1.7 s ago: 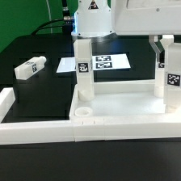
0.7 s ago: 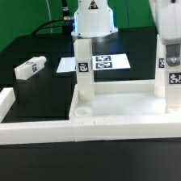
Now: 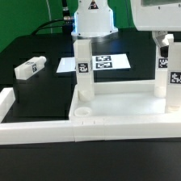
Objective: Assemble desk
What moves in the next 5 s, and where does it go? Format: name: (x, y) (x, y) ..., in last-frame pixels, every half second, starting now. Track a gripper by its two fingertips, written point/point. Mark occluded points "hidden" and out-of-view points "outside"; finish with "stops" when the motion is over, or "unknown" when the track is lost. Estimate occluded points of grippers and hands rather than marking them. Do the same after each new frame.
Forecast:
gripper: (168, 57)/outside (156, 58)/outside (159, 59)/outside (164, 58)/(176, 61) (166, 57)/(168, 61) (169, 54)/outside (163, 56)/outside (165, 61)/outside (171, 61)/outside (167, 61)/(173, 65) (167, 61)/outside

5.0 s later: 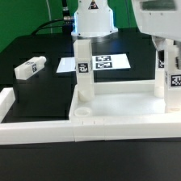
white table leg: (175, 79) (175, 79) (175, 79) (175, 79) (176, 80) (176, 81) (176, 81) (177, 81) (178, 81) (176, 81) (172, 81)
gripper: (167, 61)/outside (161, 61)/outside (158, 64)/outside (166, 63)/outside (167, 62)/(175, 66) (168, 61)/(173, 67) (171, 60)/outside (164, 64)/outside (173, 66)/outside (164, 67)/(177, 70) (165, 66)/(170, 70)

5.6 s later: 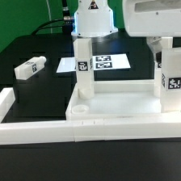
white table leg: (172, 81) (172, 81) (170, 81) (169, 81) (168, 81) (178, 82) (175, 82) (175, 82) (175, 82) (176, 82) (174, 83)
gripper: (165, 62)/outside (153, 65)/outside (150, 68)/outside (159, 67)/(177, 67) (158, 66)/(169, 69) (178, 64)/outside outside (175, 61)/outside (161, 64)/outside (169, 64)/outside (166, 64)/(176, 68)

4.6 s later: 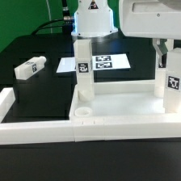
white table leg: (176, 82) (174, 83) (171, 84) (167, 83) stops
white square tabletop: (127, 103) (126, 101) (124, 98) (123, 100) stops
white table leg: (84, 67) (84, 65) (85, 57) (85, 62) (85, 63) stops
gripper: (170, 64)/outside (168, 63)/(175, 69) (173, 63)/(172, 70) (172, 62)/(168, 73) (162, 35)/(161, 45) (155, 27)/(152, 35) (124, 13)/(125, 15) (110, 12)/(124, 10) (54, 28)/(76, 23) (29, 35)/(53, 30) (13, 41)/(34, 38)

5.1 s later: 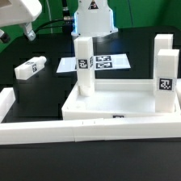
white table leg: (30, 68) (30, 68) (30, 68) (30, 68) (31, 68) (32, 66) (30, 59) (27, 51) (23, 49) (19, 50) (23, 45)
gripper: (9, 42)/(30, 39) (10, 48)/(29, 46) (7, 59)/(25, 59) (10, 67)/(27, 68) (19, 69)/(35, 72) (23, 70)/(30, 71) (22, 70)/(30, 71) (20, 44)/(31, 44) (14, 40)/(26, 39) (5, 34)/(18, 34) (22, 33)/(39, 33)

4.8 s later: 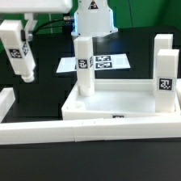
white table leg: (166, 83) (166, 83) (166, 83) (166, 83) (166, 83) (166, 83) (166, 82) (166, 82) (164, 82) (162, 82) (162, 82)
white table leg: (18, 49) (31, 39) (63, 39) (88, 34) (67, 40) (64, 57) (69, 66) (73, 73) (70, 77) (69, 80) (69, 81)
white square tabletop: (122, 101) (122, 101) (122, 101) (122, 101) (122, 101) (122, 101) (122, 101) (122, 100) (120, 101) (118, 101) (118, 101)
white table leg: (85, 63) (85, 63) (85, 63) (85, 63) (85, 63) (85, 63) (84, 63) (84, 63) (82, 63) (79, 64) (78, 64)
white table leg: (163, 62) (163, 62) (163, 62) (163, 62) (163, 62) (163, 62) (162, 62) (161, 62) (160, 62) (157, 62) (156, 62)
gripper: (8, 40)/(23, 40) (26, 19)/(42, 19) (43, 26)/(59, 26) (84, 15)/(102, 13) (51, 26)/(68, 24) (53, 44)/(70, 44) (62, 55)/(79, 54) (64, 62)/(80, 62) (61, 65)/(77, 66) (60, 67)/(77, 67) (50, 67)/(87, 68)

